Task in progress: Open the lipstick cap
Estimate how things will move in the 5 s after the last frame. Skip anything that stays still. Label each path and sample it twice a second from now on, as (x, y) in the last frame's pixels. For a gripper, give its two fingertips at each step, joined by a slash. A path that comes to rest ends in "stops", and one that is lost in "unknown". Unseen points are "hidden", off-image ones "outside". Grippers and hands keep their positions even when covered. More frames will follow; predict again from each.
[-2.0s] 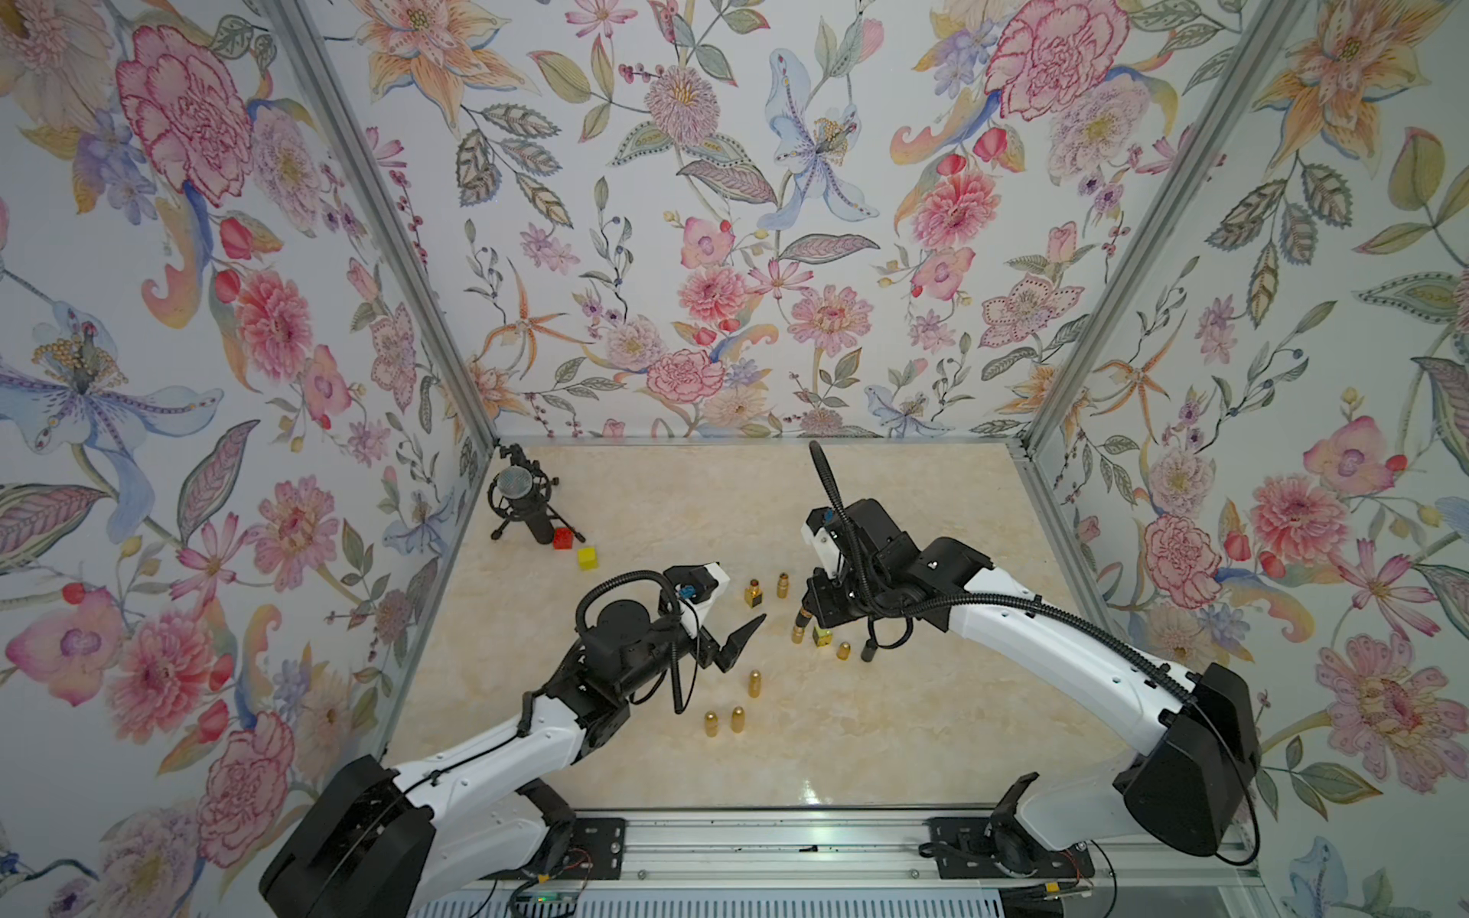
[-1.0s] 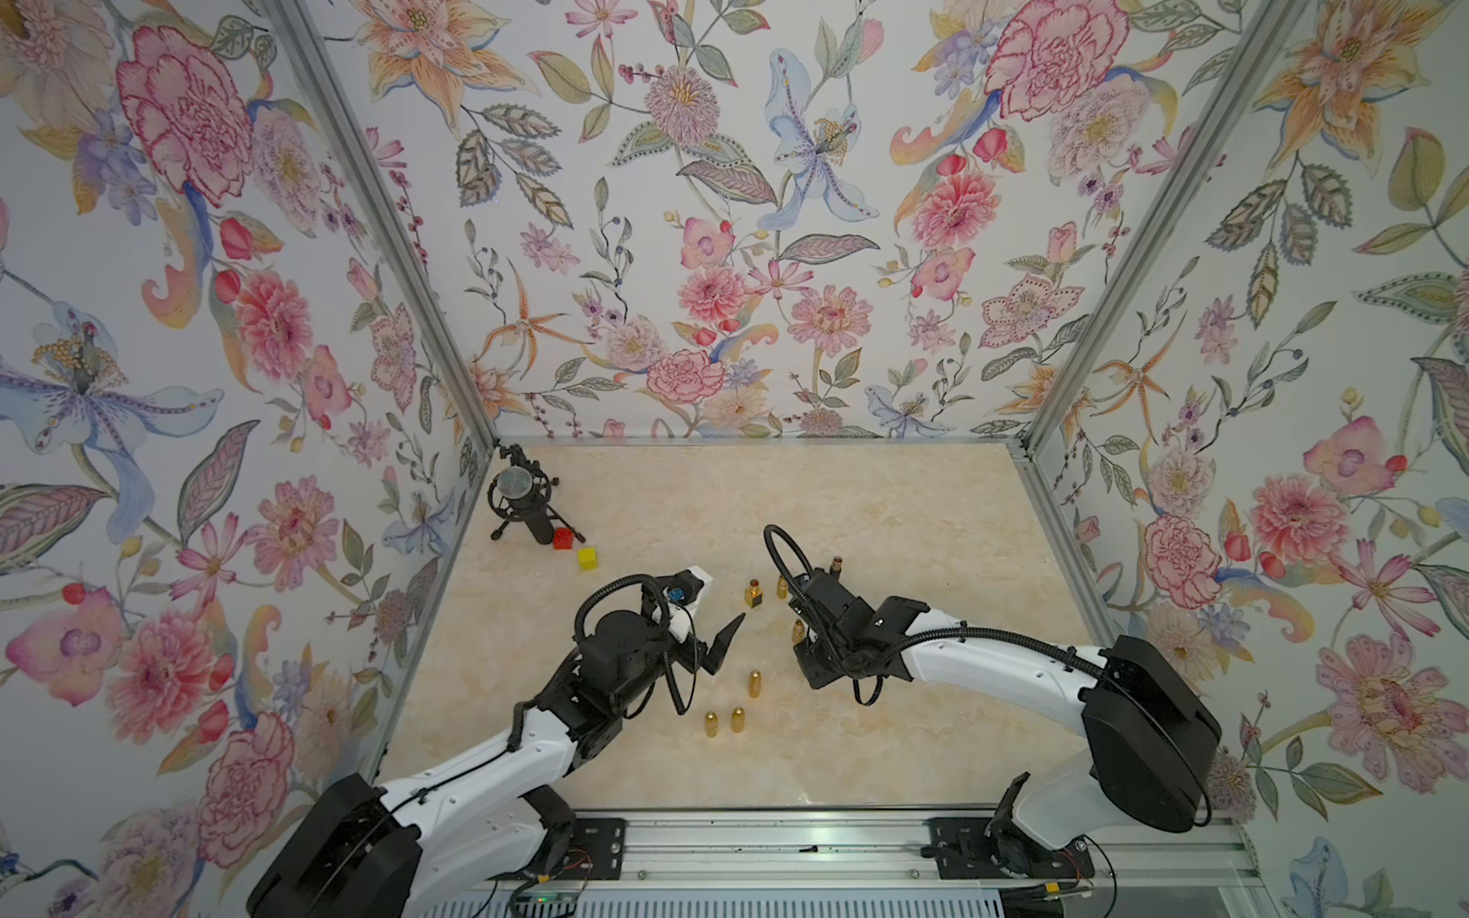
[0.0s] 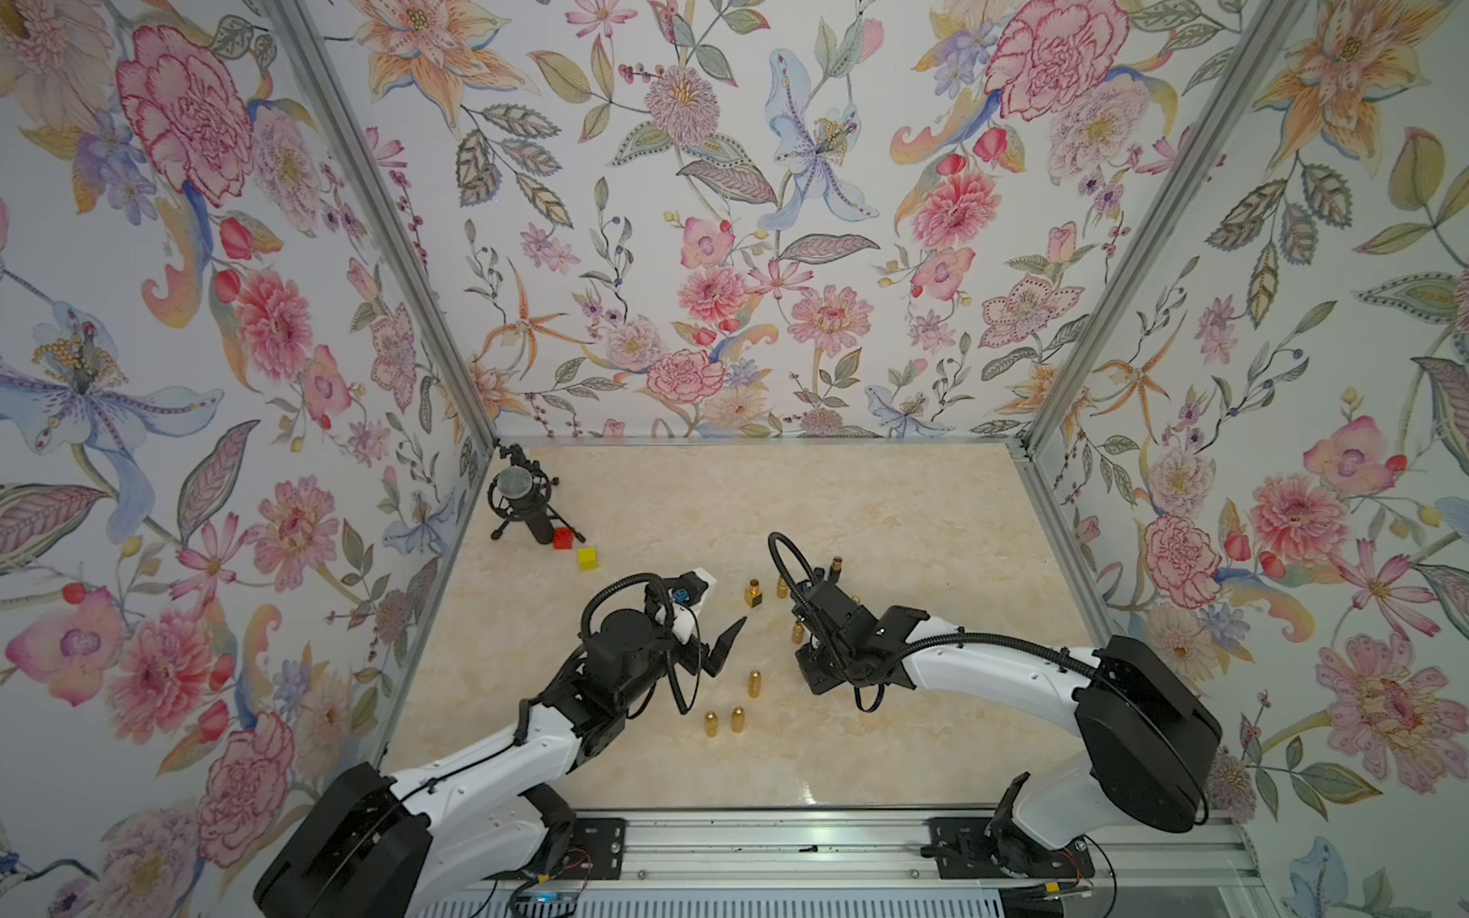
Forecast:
gold lipstick cap: (755, 677) (755, 677) (755, 677) (755, 677) hidden hidden hidden (766, 620) (768, 604) stops
gold lipstick base: (755, 686) (755, 686) (755, 686) (755, 686) (755, 686) hidden hidden (760, 627) (759, 611) stops
robot's left gripper: (694, 579)/(743, 619) (696, 580)/(745, 620) (677, 571)/(730, 607) (665, 575)/(721, 609) (662, 576)/(718, 609) (662, 577)/(717, 610) (665, 577)/(720, 612) (689, 582)/(736, 624) (735, 588)/(759, 620) (761, 600)/(770, 615) (763, 601)/(769, 612)
robot's right gripper: (807, 666)/(819, 660) (805, 664)/(824, 654) (773, 637)/(794, 623) (750, 672)/(767, 657) (746, 681)/(760, 669) (746, 686)/(757, 676) (750, 679)/(757, 672) (770, 600)/(779, 596) stops

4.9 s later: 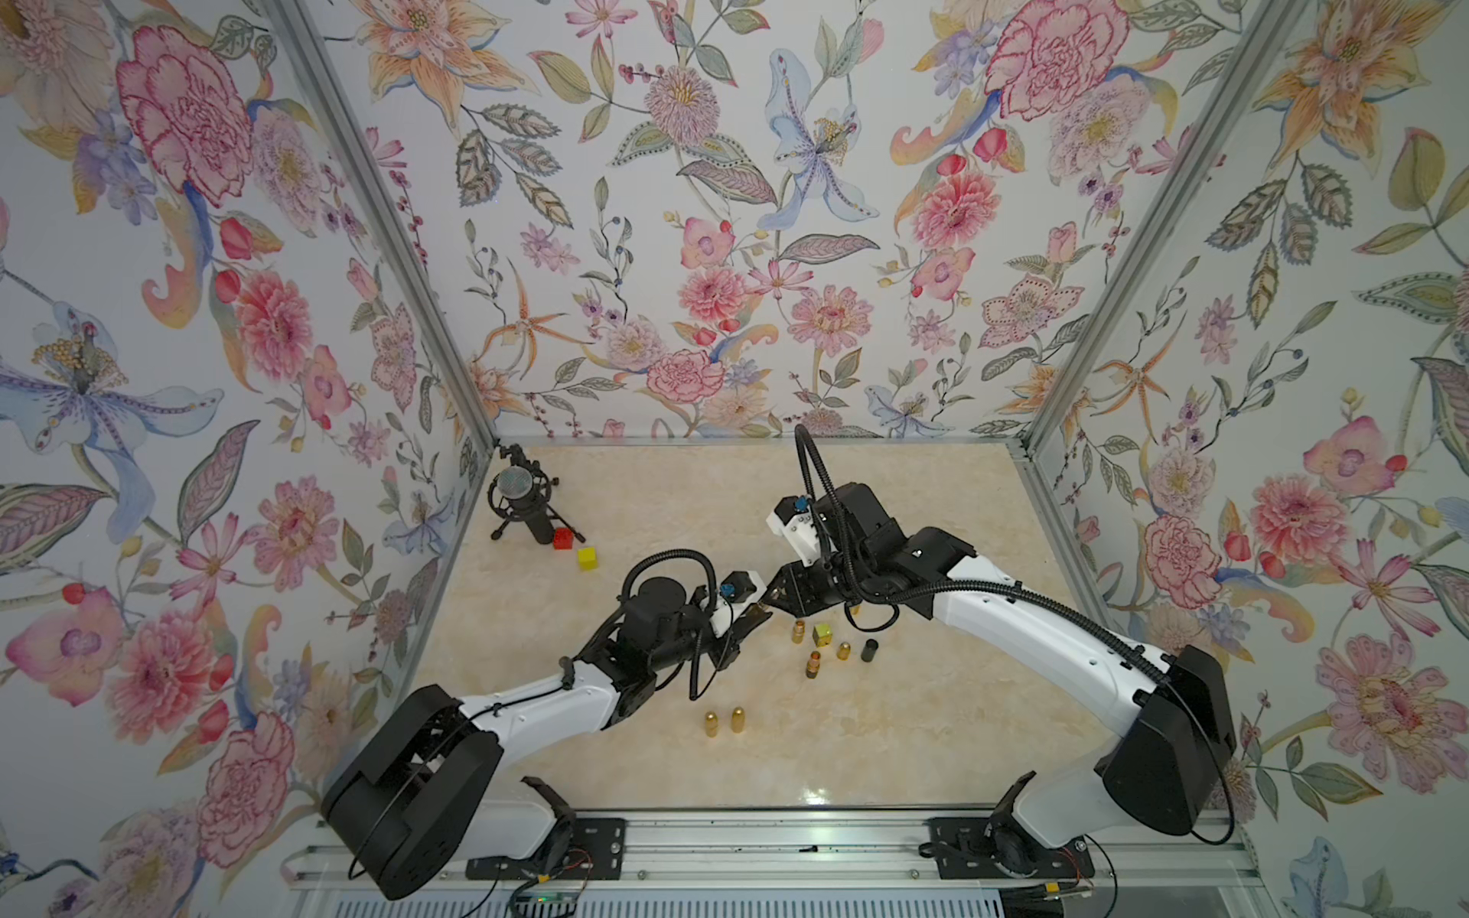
gold lipstick cap: (767, 601) (767, 592) (787, 567) hidden hidden hidden hidden (771, 645) stops
gold lipstick base: (757, 610) (755, 606) (737, 601) (716, 596) (705, 594) (702, 592) (704, 591) (706, 590) (715, 583) (723, 583) (728, 585)
robot's left gripper: (763, 602)/(770, 614) (756, 598)/(763, 609) (732, 605)/(741, 615) (710, 596)/(720, 605) (701, 596)/(712, 605) (700, 596)/(710, 604) (699, 595)/(710, 604) (698, 593)/(709, 601) (714, 587)/(724, 595) stops
robot's right gripper: (763, 599)/(771, 596) (763, 590)/(771, 588) (785, 568)/(792, 566) (765, 628)/(773, 625) (768, 645)/(776, 642) (767, 647)/(777, 643) (764, 649)/(779, 642) (762, 615)/(783, 607) (746, 587)/(767, 579) (710, 590)/(727, 584) (710, 589)/(722, 584)

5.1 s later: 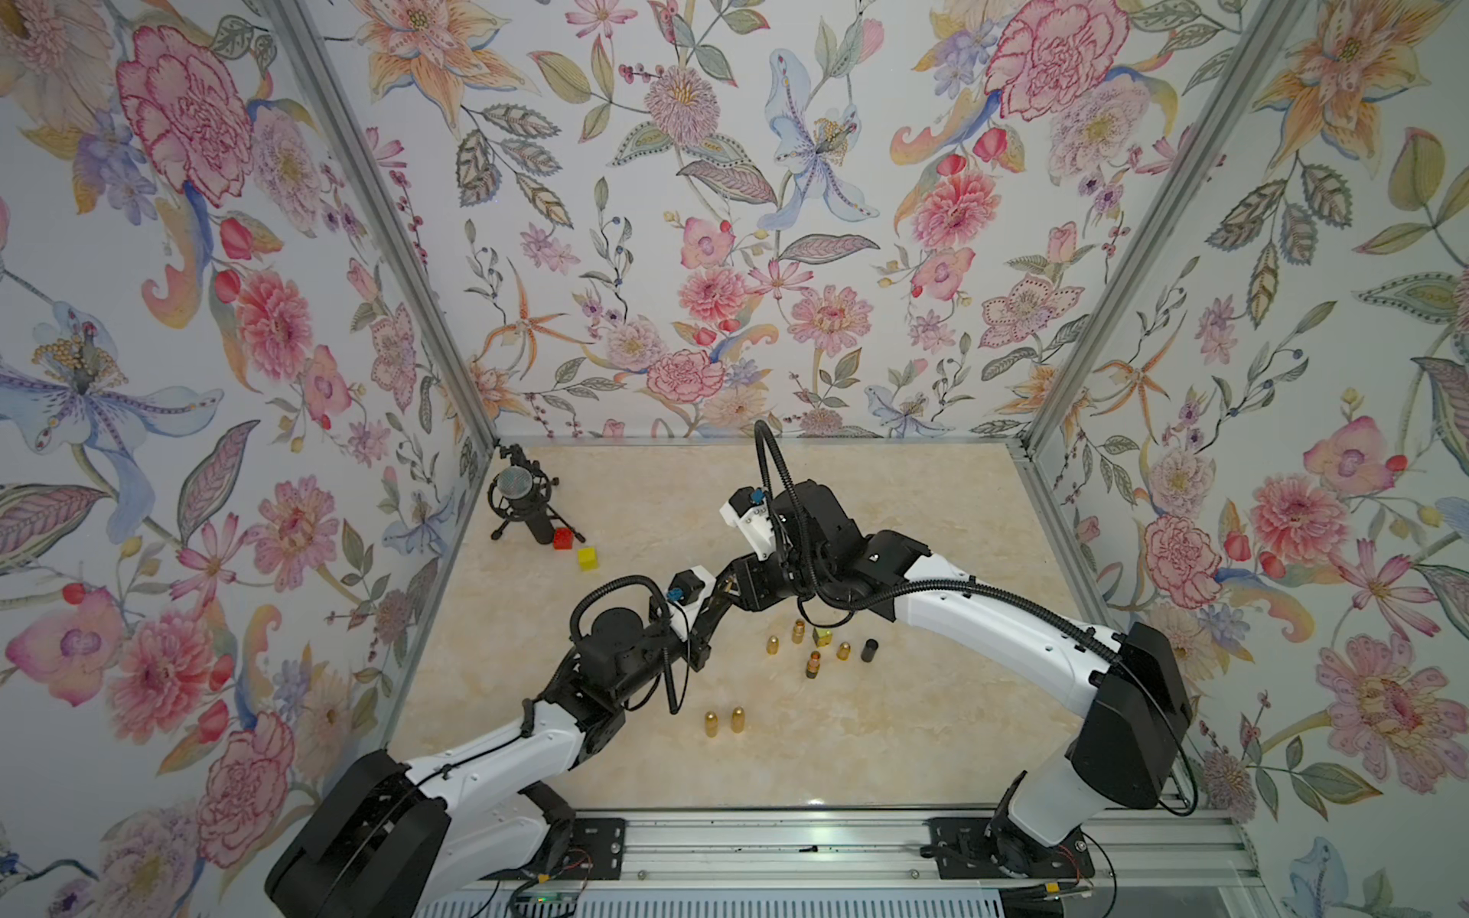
gold lipstick base: (728, 585) (728, 585) (730, 587) (728, 608) hidden hidden hidden hidden (732, 636) stops
robot's left gripper: (723, 589)/(733, 598) (722, 590)/(732, 599) (693, 576)/(741, 616) (641, 588)/(698, 611) (629, 592)/(688, 613) (630, 593)/(688, 614) (631, 593)/(689, 614) (630, 593)/(689, 614) (631, 596)/(689, 618) stops
robot's right gripper: (710, 589)/(722, 583) (713, 587)/(721, 583) (726, 571)/(735, 567) (722, 606)/(730, 600) (721, 627)/(729, 622) (723, 630)/(730, 625) (722, 633)/(733, 625) (719, 630)/(740, 615) (739, 650)/(761, 628) (734, 721)/(752, 693) (733, 729)/(748, 705)

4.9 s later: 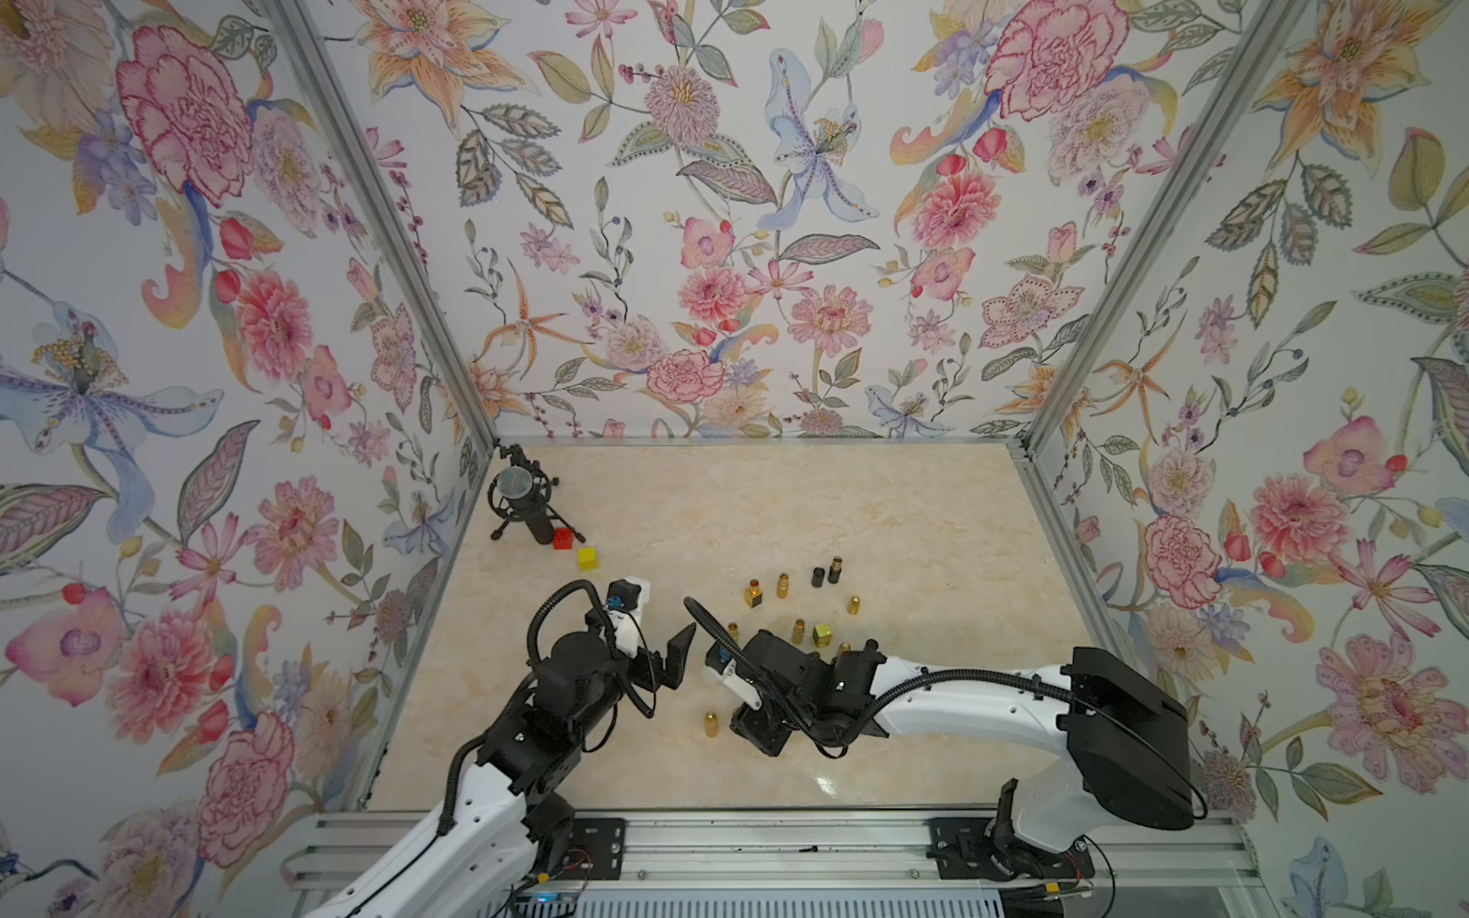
rounded gold lipstick cap: hidden hidden hidden (746, 680) (767, 617) (767, 608) stops
gold lipstick base: hidden hidden hidden (744, 687) (761, 624) (758, 618) stops
robot's left gripper: (637, 603)/(694, 626) (635, 603)/(692, 625) (634, 602)/(690, 624) (635, 599)/(692, 621) (684, 582)/(729, 623) (746, 608)/(766, 641) (761, 606)/(772, 622) stops
robot's right gripper: (733, 729)/(749, 705) (733, 727)/(745, 708) (736, 723)/(743, 711) (746, 680)/(754, 670) (766, 616)/(775, 610) (763, 610)/(772, 605) stops

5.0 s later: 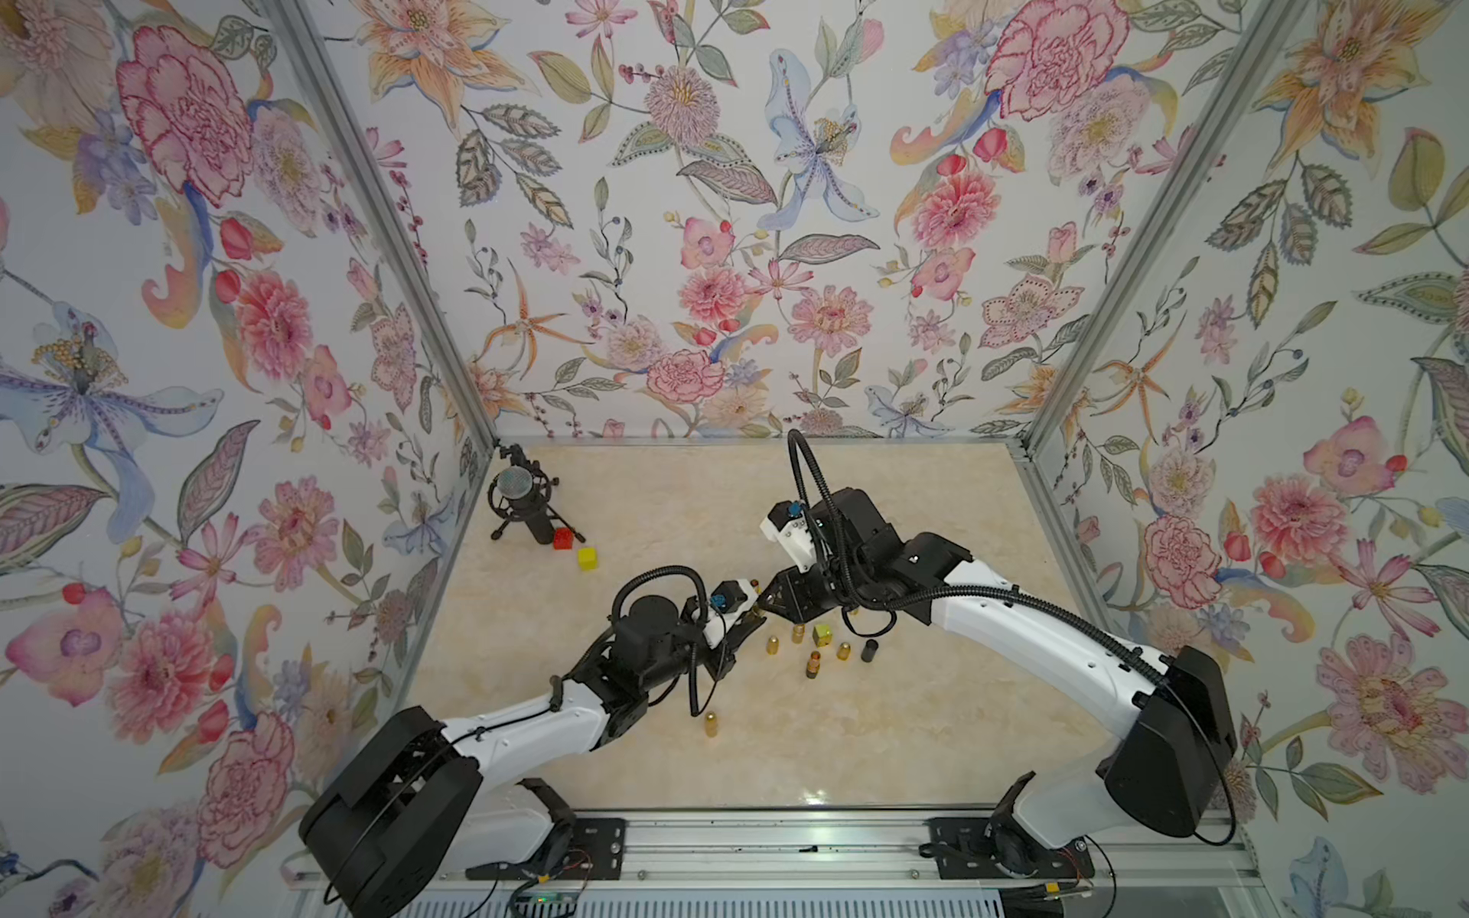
rounded gold lipstick cap: (764, 604) (788, 594) (812, 584) (847, 631) hidden hidden hidden hidden (845, 688) stops
robot's right gripper: (759, 603)/(768, 599) (759, 598)/(766, 595) (786, 575)/(794, 573) (843, 632)/(853, 630) (840, 689)/(850, 686) (840, 687)/(851, 684) (837, 691)/(850, 688) (834, 686)/(858, 680) (790, 604)/(812, 598) (747, 607)/(765, 601) (744, 601)/(756, 597)

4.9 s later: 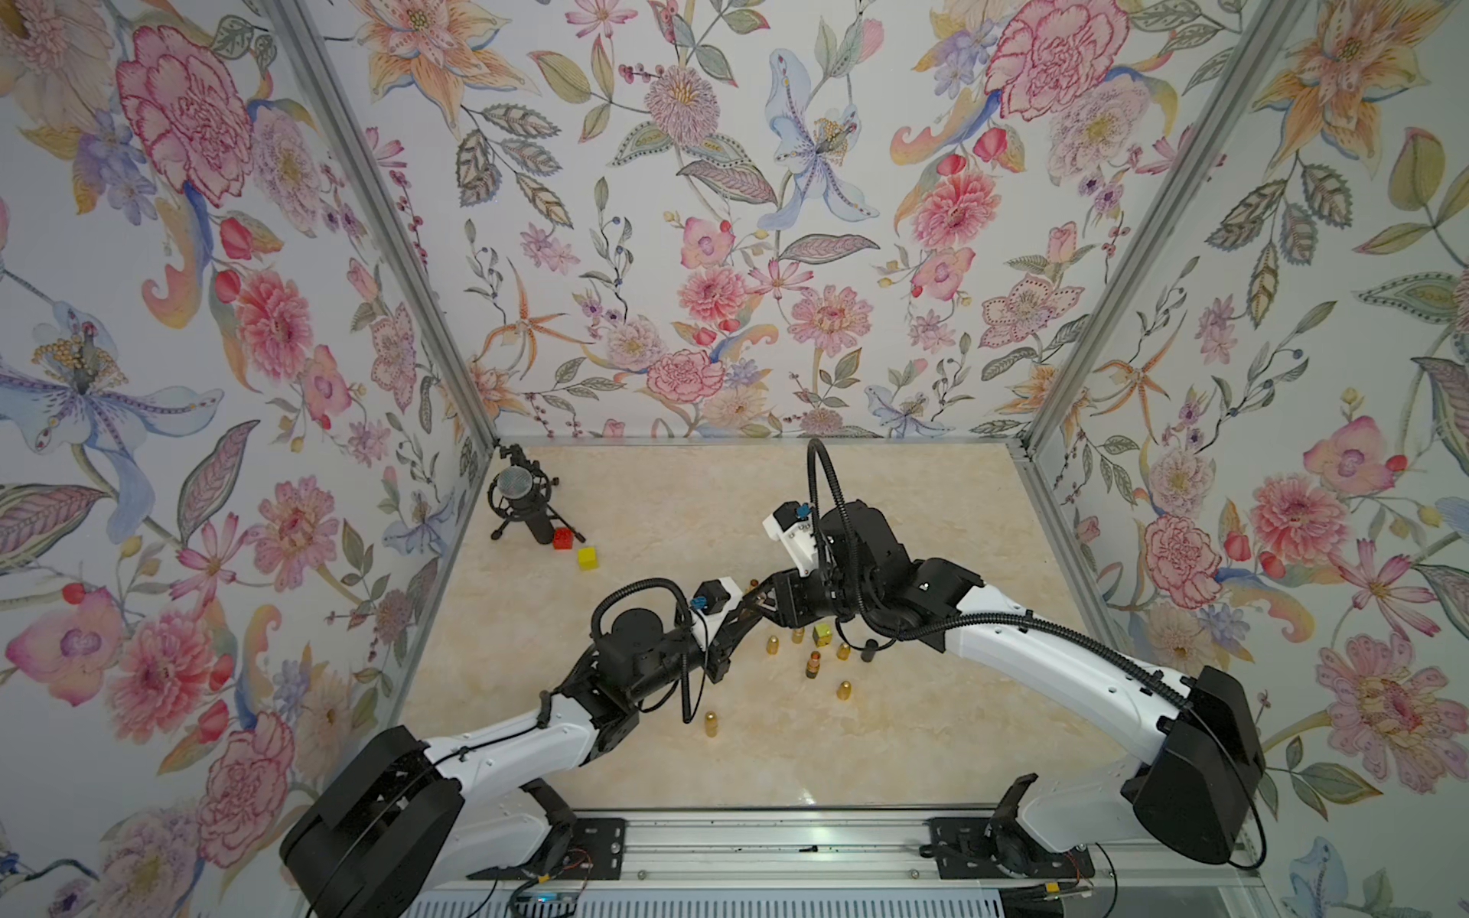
robot's left gripper: (753, 604)/(761, 615) (752, 606)/(761, 617) (745, 598)/(765, 625) (714, 579)/(760, 626) (645, 587)/(702, 612) (638, 593)/(696, 615) (636, 593)/(694, 615) (636, 594)/(694, 615) (636, 594)/(694, 615) (630, 594)/(689, 613) (620, 596)/(680, 612)
robot's right gripper: (744, 602)/(757, 597) (746, 601)/(755, 598) (748, 599)/(755, 597) (764, 597)/(772, 594) (746, 645)/(754, 639) (750, 674)/(757, 667) (748, 675)/(755, 668) (750, 678)/(759, 669) (750, 681)/(764, 668) (741, 675)/(764, 652) (713, 729)/(729, 699)

